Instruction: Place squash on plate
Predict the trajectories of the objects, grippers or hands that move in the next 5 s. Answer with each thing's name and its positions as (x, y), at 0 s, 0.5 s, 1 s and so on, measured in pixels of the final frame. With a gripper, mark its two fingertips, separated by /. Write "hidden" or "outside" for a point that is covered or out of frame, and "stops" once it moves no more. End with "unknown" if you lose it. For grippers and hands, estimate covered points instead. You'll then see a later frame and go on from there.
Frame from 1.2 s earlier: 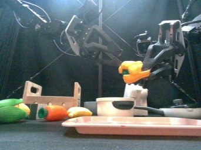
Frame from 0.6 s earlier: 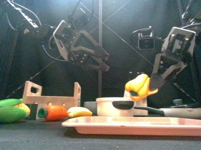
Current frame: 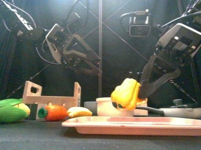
yellow toy bell pepper: (127, 95) (130, 107) (135, 109) (137, 110) (137, 110) (136, 110) (136, 110) (135, 110) (134, 110) (132, 110) (131, 110)
robot's left gripper: (95, 66)/(93, 56) (96, 66)/(93, 56) (95, 67)/(92, 56) (96, 67)/(93, 56) (95, 68)/(93, 58) (95, 69)/(92, 59) (94, 70)/(91, 61) (93, 72)/(89, 62) (89, 74)/(84, 66) stops
robot's right gripper: (145, 87)/(141, 89) (150, 100)/(144, 99) (154, 100)/(145, 99) (165, 105)/(149, 100) (173, 109)/(156, 106) (167, 93)/(155, 98) (143, 75)/(141, 93) (137, 93)/(137, 108) (136, 98)/(136, 109) (136, 103)/(135, 105) (139, 109)/(136, 108)

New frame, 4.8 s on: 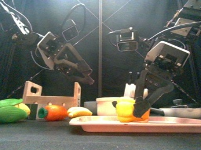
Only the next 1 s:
robot's right gripper: (139, 105)/(136, 105) (141, 110)/(137, 109) (144, 111)/(138, 110)

